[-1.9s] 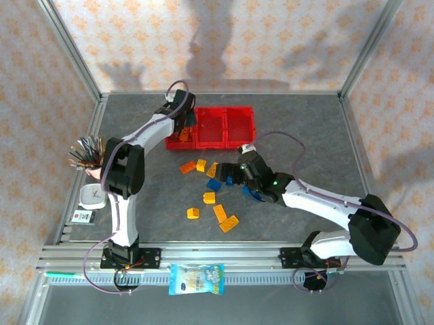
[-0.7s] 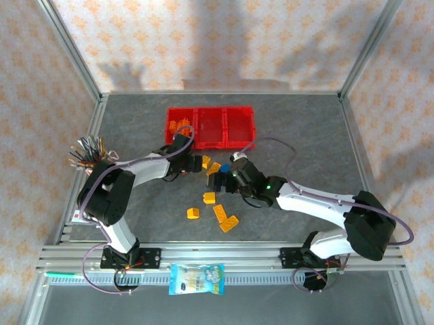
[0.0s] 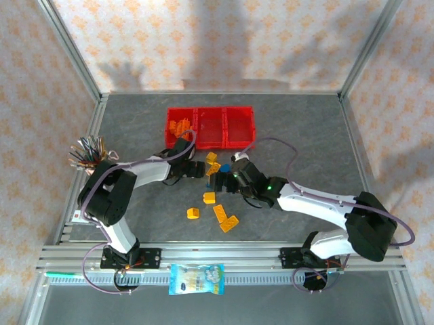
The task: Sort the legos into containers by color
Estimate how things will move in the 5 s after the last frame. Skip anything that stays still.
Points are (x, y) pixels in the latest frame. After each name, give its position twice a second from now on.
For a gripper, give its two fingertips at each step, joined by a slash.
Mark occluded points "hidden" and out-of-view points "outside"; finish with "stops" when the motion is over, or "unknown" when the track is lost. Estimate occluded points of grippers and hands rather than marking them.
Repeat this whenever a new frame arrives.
robot's left gripper: (181, 168)/(200, 169) (183, 170)/(195, 171) (185, 170)/(191, 171) (182, 154)/(188, 153) (178, 124)/(184, 123) (173, 122)/(187, 119) (161, 152)/(183, 146) (159, 166)/(179, 158) (158, 166)/(178, 156) (160, 146)/(181, 136) (158, 143)/(179, 133)
robot's right gripper: (214, 179)/(236, 178) (214, 179)/(236, 178) (214, 178)/(236, 177) (216, 168)/(238, 169) (215, 160)/(237, 161) (211, 155)/(234, 154) (206, 158)/(225, 153) (205, 160)/(218, 155) (207, 160)/(213, 158) (204, 131)/(211, 129) (199, 122)/(212, 120)

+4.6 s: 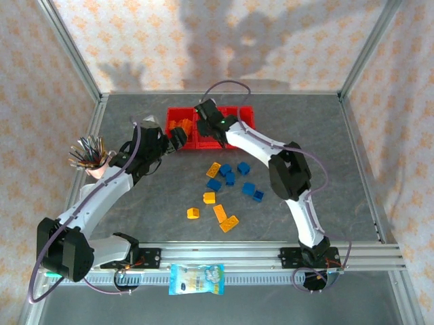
long yellow lego brick: (214, 170) hidden hidden hidden hidden hidden hidden (211, 133) stops
robot's left gripper: (160, 144)/(181, 134) (158, 144)/(179, 134) (158, 158)/(179, 149) (155, 166)/(176, 158) (151, 169)/(173, 160) (151, 165)/(172, 155) (154, 149)/(174, 138) (156, 146)/(176, 134) (156, 154)/(176, 145) (153, 168)/(174, 159) (151, 175)/(172, 165)
robot's right gripper: (203, 126)/(211, 125) (203, 126)/(216, 125) (203, 164)/(219, 165) (205, 169)/(218, 174) (208, 169)/(214, 172) (210, 152)/(217, 153) (210, 125)/(217, 126) (206, 123)/(219, 123) (205, 148)/(222, 147) (204, 186)/(223, 185) (203, 196)/(218, 194)

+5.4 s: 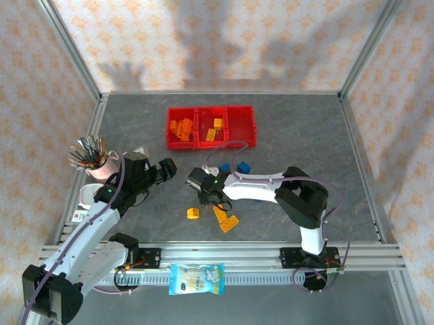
robot's left gripper: (151, 175)/(172, 165) (153, 167)/(173, 157) (155, 152)/(176, 142) (156, 152)/(176, 142) (150, 158)/(170, 148) (145, 178)/(164, 165) (143, 183)/(162, 170) (142, 183)/(161, 170) (141, 183)/(160, 169) (143, 176)/(162, 163) (152, 162)/(172, 149)
robot's right gripper: (205, 197)/(214, 196) (202, 160)/(211, 160) (208, 123)/(216, 123) (206, 120)/(220, 120) (196, 150)/(214, 147) (197, 208)/(212, 198) (195, 220)/(206, 207) (191, 215)/(201, 203) (194, 209)/(199, 203) (192, 169)/(198, 166) (203, 125)/(210, 124)

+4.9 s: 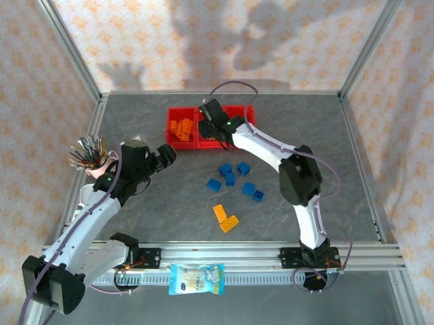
long yellow lego brick: (220, 213) (220, 213) (220, 213) (220, 213) (220, 213) (220, 213) (212, 186) (209, 141) (207, 129) hidden (207, 128)
robot's left gripper: (151, 164)/(170, 152) (154, 157)/(174, 145) (152, 161)/(171, 149) (154, 179)/(172, 168) (157, 186)/(174, 175) (156, 186)/(174, 174) (154, 178)/(173, 166) (158, 162)/(178, 151) (159, 158)/(179, 148) (158, 157)/(179, 147) (166, 174)/(186, 167)
robot's right gripper: (203, 128)/(210, 127) (202, 122)/(215, 121) (207, 153)/(223, 148) (212, 204)/(227, 197) (214, 210)/(226, 205) (216, 210)/(222, 207) (207, 186)/(212, 184) (207, 128)/(213, 128) (203, 115)/(214, 114) (207, 134)/(223, 132) (218, 185)/(239, 184)

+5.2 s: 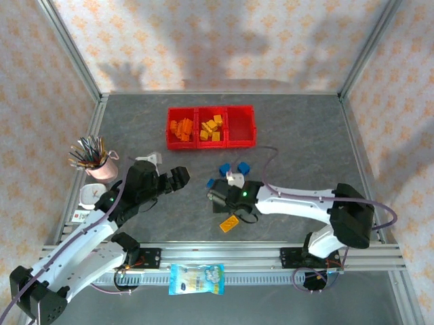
long yellow lego brick: (229, 223) hidden hidden (223, 223) hidden hidden hidden (217, 128) stops
robot's left gripper: (167, 180)/(186, 172) (166, 184)/(186, 176) (166, 184)/(185, 176) (166, 184)/(185, 176) (163, 178)/(184, 170) (158, 163)/(178, 152) (158, 158)/(178, 147) (166, 164)/(187, 155) (174, 175)/(193, 166) stops
robot's right gripper: (220, 203)/(242, 202) (214, 222)/(237, 224) (213, 217)/(230, 219) (220, 218)/(228, 218) (215, 180)/(222, 180) (209, 128)/(215, 129) (206, 122)/(220, 122) (223, 143)/(240, 143) (228, 175)/(245, 175) (227, 177)/(237, 176) (229, 173)/(236, 173)

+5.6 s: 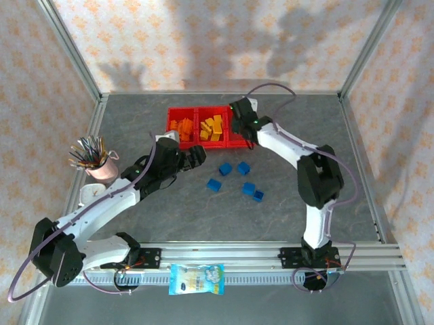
blue lego brick: (243, 168) hidden hidden hidden hidden hidden hidden hidden (244, 136) hidden (244, 136)
robot's left gripper: (180, 159)/(201, 151) (181, 155)/(203, 148) (180, 159)/(201, 152) (180, 168)/(200, 160) (179, 168)/(199, 160) (179, 169)/(199, 161) (181, 157)/(202, 150) (175, 150)/(195, 142) (176, 148)/(196, 140) (176, 153)/(196, 146) (174, 167)/(193, 158)
robot's right gripper: (238, 123)/(244, 124) (234, 120)/(246, 121) (244, 147)/(261, 149) (240, 170)/(256, 169) (238, 170)/(251, 169) (241, 166)/(247, 165) (239, 136)/(246, 136) (237, 115)/(243, 116) (238, 117)/(251, 119) (244, 138)/(261, 140) (222, 169)/(241, 169)

